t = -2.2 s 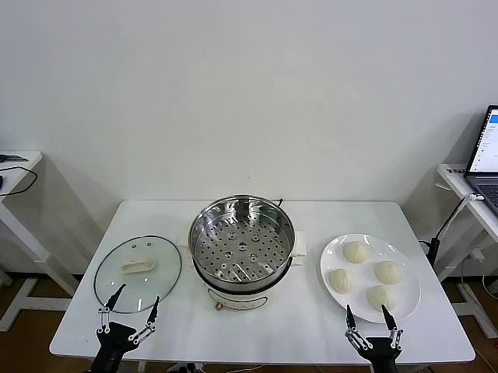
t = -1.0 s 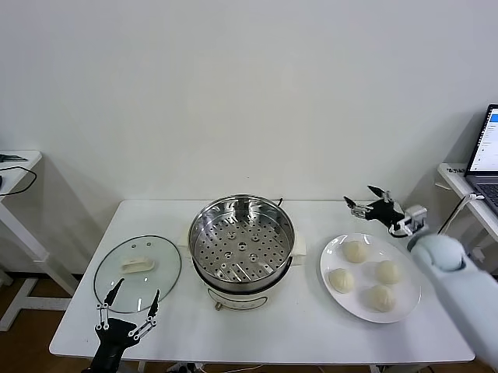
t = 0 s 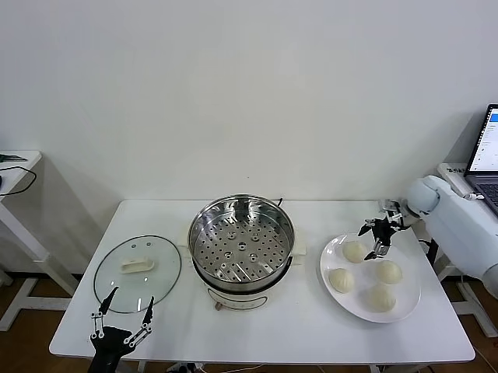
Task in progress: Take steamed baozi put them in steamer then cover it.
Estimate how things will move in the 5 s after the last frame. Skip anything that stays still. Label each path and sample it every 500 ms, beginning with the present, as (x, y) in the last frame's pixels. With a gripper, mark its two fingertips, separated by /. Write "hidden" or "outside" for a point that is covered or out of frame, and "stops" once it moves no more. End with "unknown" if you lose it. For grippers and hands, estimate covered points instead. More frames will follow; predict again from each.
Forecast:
white baozi: (356, 252) (356, 252) (354, 251) (345, 225) (291, 196) (257, 207) (246, 219) (242, 221) (239, 223) stops
robot's right gripper: (363, 237)/(369, 261) (357, 240)/(365, 264) (355, 240)/(362, 258) (328, 202)/(341, 221) (267, 185)/(290, 197) (243, 210)/(267, 215) (234, 220)/(258, 223) (228, 218)/(256, 222) (263, 193)/(287, 211) (331, 224)/(345, 250) (343, 254)/(354, 281)

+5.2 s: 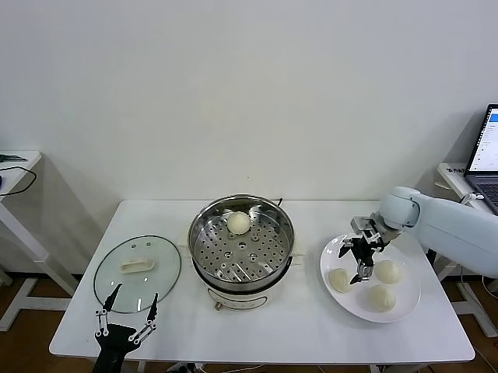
white baozi: (341, 281) (341, 281) (338, 275) (325, 233) (273, 217) (251, 230) (229, 243) (216, 251) stops
robot's right gripper: (342, 260)/(353, 287) (341, 270)/(350, 294) (341, 261)/(348, 281) (317, 210)/(328, 230) (255, 213)/(268, 232) (227, 228)/(239, 247) (214, 239)/(226, 259) (216, 233)/(233, 257) (290, 207)/(308, 233) (363, 244)/(381, 271) (376, 274)/(394, 302)

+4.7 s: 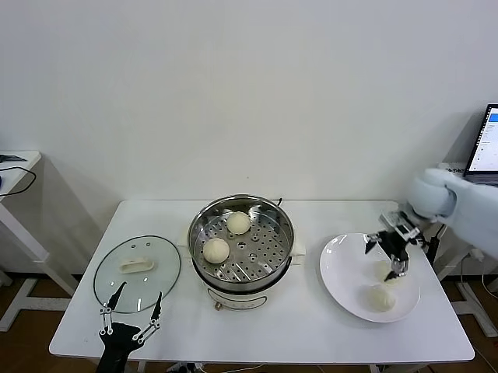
white baozi: (381, 298) (377, 288) (374, 278) (371, 269) (301, 210) (265, 240) (254, 264) stops
robot's right gripper: (372, 259)/(390, 287) (376, 281)/(393, 308) (377, 288)/(392, 311) (363, 253)/(377, 274) (287, 206)/(310, 220) (252, 244)/(280, 246) (243, 267)/(270, 263) (236, 270)/(268, 265) (251, 221)/(283, 234) (340, 201)/(355, 227) (381, 240)/(392, 266)

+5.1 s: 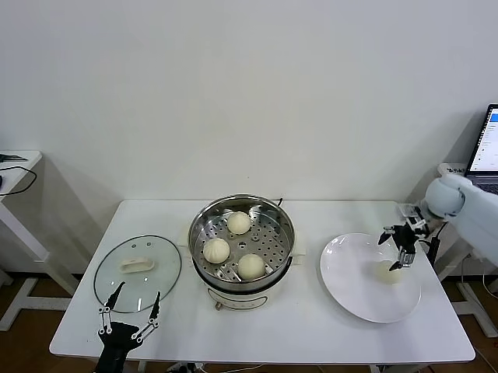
white baozi: (387, 272) (387, 272) (370, 250) (340, 215) (314, 216) (289, 227) (264, 238) stops
robot's left gripper: (122, 282)/(159, 292) (119, 284)/(157, 293) (117, 284)/(155, 293) (119, 282)/(157, 292) (118, 282)/(156, 291) (117, 282)/(155, 291) (114, 283)/(152, 291) (110, 279)/(149, 288) (111, 272)/(150, 281) (111, 254)/(150, 265) (112, 245)/(142, 260)
robot's right gripper: (383, 246)/(393, 272) (387, 258)/(395, 284) (386, 255)/(393, 276) (343, 207)/(353, 226) (286, 203)/(299, 222) (266, 220)/(279, 238) (261, 230)/(274, 248) (260, 226)/(277, 249) (256, 203)/(270, 231) (269, 140)/(257, 171) (351, 156)/(321, 169)

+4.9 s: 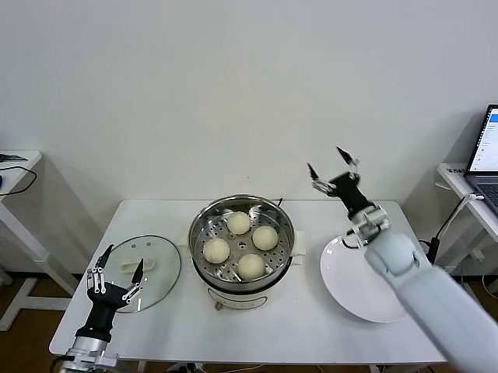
glass lid with white handle: (138, 274) (138, 274) (138, 274) (138, 274) (138, 274) (135, 273) (135, 262) (144, 226) (172, 208) (224, 226) (233, 234)
robot's left gripper: (111, 245)/(144, 259) (120, 256)/(138, 273) (124, 252)/(136, 269) (125, 246)/(135, 262) (129, 241)/(138, 258) (132, 247)/(136, 254) (124, 243)/(125, 245) (95, 201)/(97, 203) (159, 174)/(162, 177) (217, 192)/(218, 195) (230, 202)/(231, 206)
robot's right gripper: (342, 149)/(312, 164) (373, 207)/(341, 210) (371, 236)/(339, 236) (367, 242)/(334, 242) (368, 240)/(336, 239) (367, 232)/(333, 232) (368, 232)/(335, 231) (368, 235)/(335, 234) (379, 243)/(346, 242) (384, 249)/(350, 246) (387, 251)/(353, 248)

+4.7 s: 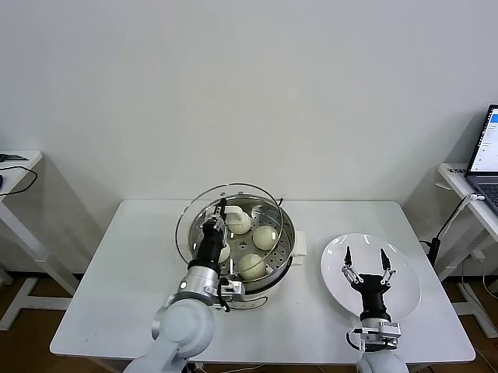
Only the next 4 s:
glass lid with white handle: (229, 230) (236, 235) (240, 238) stops
robot's left gripper: (222, 196)/(224, 200) (232, 204)/(233, 207) (238, 204)/(239, 207) (243, 204)/(243, 208) (242, 205)/(242, 208) (242, 207)/(242, 210) (240, 203)/(241, 217) (232, 202)/(238, 226) (197, 210)/(224, 233)

